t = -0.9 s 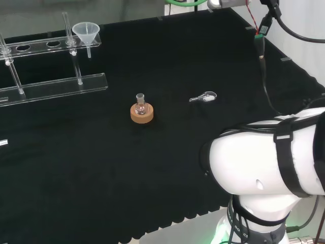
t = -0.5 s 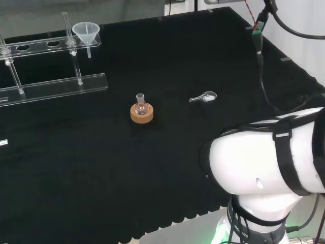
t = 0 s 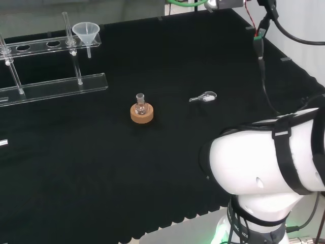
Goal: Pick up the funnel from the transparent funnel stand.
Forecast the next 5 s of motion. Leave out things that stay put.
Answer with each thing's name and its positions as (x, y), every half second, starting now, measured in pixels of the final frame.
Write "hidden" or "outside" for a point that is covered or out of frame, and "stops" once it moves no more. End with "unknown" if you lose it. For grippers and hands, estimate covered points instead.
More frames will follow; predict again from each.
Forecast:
robot's hand: outside outside outside outside outside outside (70, 10) (64, 23) (71, 25) (71, 26) (68, 29)

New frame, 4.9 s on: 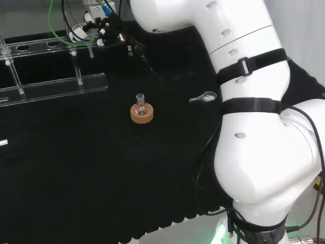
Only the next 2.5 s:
robot's hand: (68, 29) (76, 34) (76, 33) (75, 29) outside outside

